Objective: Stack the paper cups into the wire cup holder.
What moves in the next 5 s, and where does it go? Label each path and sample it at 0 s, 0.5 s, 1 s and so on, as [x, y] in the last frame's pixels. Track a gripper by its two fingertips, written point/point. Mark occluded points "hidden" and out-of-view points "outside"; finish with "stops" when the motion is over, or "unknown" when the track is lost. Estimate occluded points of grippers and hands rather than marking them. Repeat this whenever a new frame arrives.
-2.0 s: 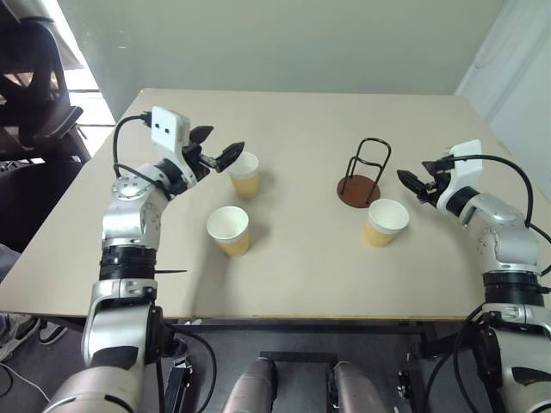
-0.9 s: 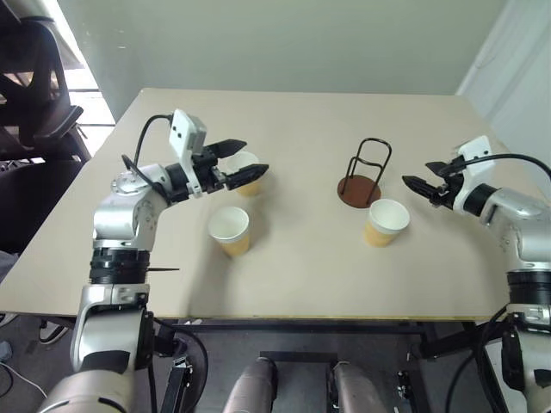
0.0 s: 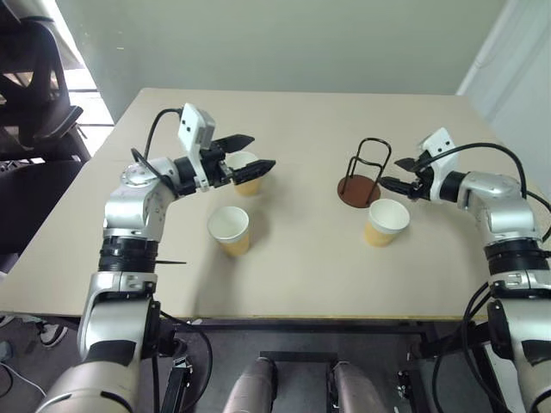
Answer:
wire cup holder with wooden base: [362, 176] [362, 176] [357, 179] [334, 197] [323, 219] [313, 224] [313, 223] [309, 229] [307, 235] [315, 241] [316, 242]
left gripper: [255, 139]/[276, 162] [254, 138]/[275, 162] [253, 139]/[275, 163] [255, 139]/[276, 162] [257, 140]/[278, 163] [262, 149]/[278, 175] [226, 155]/[227, 192] [222, 180]/[217, 221] [220, 197]/[210, 240] [222, 197]/[211, 241] [230, 197]/[218, 239]
right gripper: [394, 162]/[377, 181] [378, 164]/[369, 173] [368, 170]/[365, 175] [346, 189]/[344, 195] [331, 213]/[330, 218] [323, 218]/[322, 224] [321, 217]/[320, 222] [319, 223]/[319, 229] [319, 229]/[319, 235] [328, 235]/[328, 246] [336, 220]/[336, 252]

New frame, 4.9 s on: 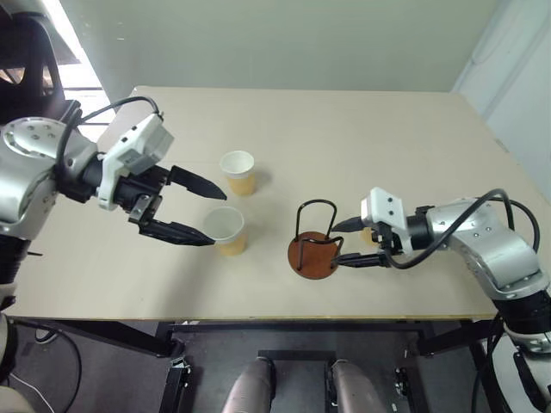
yellow paper cup: [239, 172] [239, 172] [240, 172] [241, 173] [243, 173] [244, 173] [245, 172] [248, 168] [254, 153] [261, 138] [283, 137]
left gripper: [227, 199]/[215, 242] [240, 188]/[231, 230] [231, 147]/[231, 189] [220, 151]/[218, 190] [227, 150]/[228, 185] [232, 151]/[231, 186] [239, 159]/[238, 190] [245, 163]/[245, 189] [252, 154]/[251, 172] [260, 145]/[257, 155] [280, 149]/[277, 156]
right gripper: [331, 230]/[332, 261] [357, 182]/[352, 217] [375, 174]/[368, 209] [367, 151]/[360, 188] [373, 145]/[366, 183] [378, 148]/[370, 187] [378, 149]/[370, 187] [381, 150]/[373, 188] [392, 155]/[385, 193] [403, 160]/[397, 198] [415, 170]/[413, 207]

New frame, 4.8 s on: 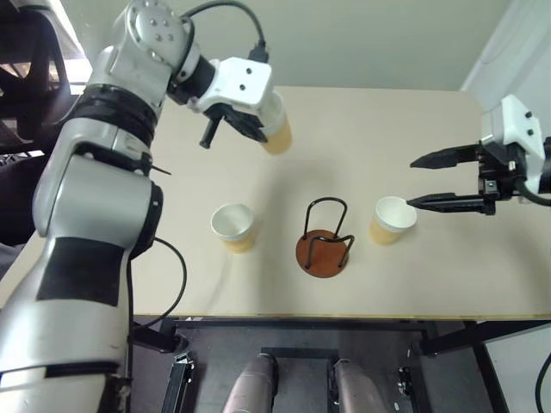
yellow paper cup: [270, 122] [302, 159] [314, 184] [313, 200] [312, 202] [324, 221] [332, 235] [329, 235] [327, 234] [325, 232] [323, 232]
left gripper: [269, 134]/[267, 142] [295, 171]/[293, 178] [304, 195]/[302, 202] [302, 210]/[300, 217] [302, 212]/[300, 218] [312, 212]/[297, 226] [326, 196]/[298, 225] [310, 157]/[286, 199] [261, 142]/[248, 186] [249, 163]/[236, 205] [237, 165]/[228, 206]
right gripper: [410, 165]/[406, 202] [423, 178]/[422, 214] [430, 183]/[431, 220] [432, 185]/[434, 222] [431, 182]/[433, 220] [431, 183]/[433, 220] [430, 181]/[430, 219] [425, 181]/[422, 216] [412, 194]/[408, 226] [396, 212]/[397, 240] [392, 221]/[394, 237]

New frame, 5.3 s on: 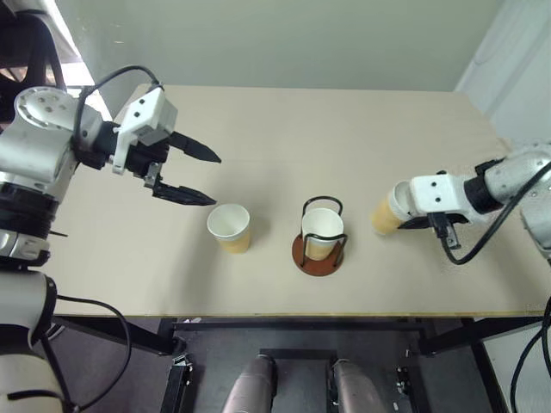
yellow paper cup: [322, 232] [320, 232] [319, 232] [319, 233] [319, 233] [317, 236] [314, 239] stops
yellow paper cup: [397, 206] [368, 194] [340, 189] [336, 199] [333, 209] [326, 218] [320, 227] [314, 235] stops
yellow paper cup: [231, 227] [229, 227] [228, 227] [228, 227] [228, 227] [227, 227] [226, 228] [226, 228] [223, 227] [220, 226] [247, 215]
left gripper: [221, 162]/[217, 202] [227, 164]/[222, 204] [232, 166]/[227, 205] [232, 168]/[227, 206] [232, 168]/[226, 206] [221, 180]/[211, 219] [210, 192]/[196, 232] [205, 202]/[187, 242] [210, 216]/[195, 245] [215, 229]/[204, 249] [236, 220]/[230, 227]
right gripper: [395, 221]/[396, 228] [369, 212]/[370, 219] [343, 208]/[343, 216] [339, 217]/[341, 224] [338, 225]/[340, 232] [349, 191]/[350, 210] [359, 157]/[359, 188] [370, 131]/[369, 170] [378, 131]/[375, 170] [386, 132]/[381, 169] [399, 140]/[396, 177]

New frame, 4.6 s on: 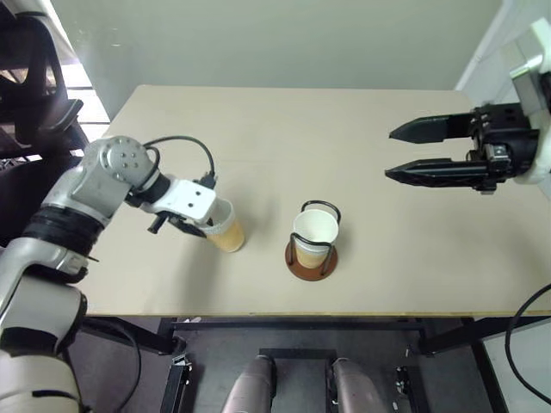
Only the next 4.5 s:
wire cup holder with wooden base: [312, 243] [315, 244] [318, 244] [320, 245] [321, 245] [322, 245] [323, 245] [320, 242] [318, 243] [314, 238]
yellow paper cup: [313, 242] [316, 242] [319, 243] [322, 244] [323, 244] [323, 243] [324, 243] [321, 240] [319, 241] [315, 237]
yellow paper cup: [314, 235] [318, 236] [321, 237] [324, 237] [325, 237] [325, 237] [325, 237] [323, 234] [321, 235] [316, 231]
yellow paper cup: [220, 225] [254, 212] [287, 200] [313, 191] [313, 195] [315, 199] [316, 205] [325, 223] [322, 228] [318, 224]
left gripper: [214, 230]/[207, 237] [242, 217]/[236, 225] [271, 205]/[266, 212] [294, 196]/[290, 202] [295, 199]/[291, 204] [297, 202]/[292, 207] [299, 207]/[295, 212] [317, 200]/[293, 213] [293, 153]/[277, 184] [217, 135]/[235, 158]
right gripper: [389, 135]/[385, 173] [401, 141]/[399, 178] [414, 147]/[414, 184] [423, 151]/[425, 188] [422, 151]/[423, 187] [422, 154]/[422, 190] [421, 160]/[420, 195] [424, 166]/[421, 201] [422, 161]/[413, 189] [419, 153]/[401, 169]

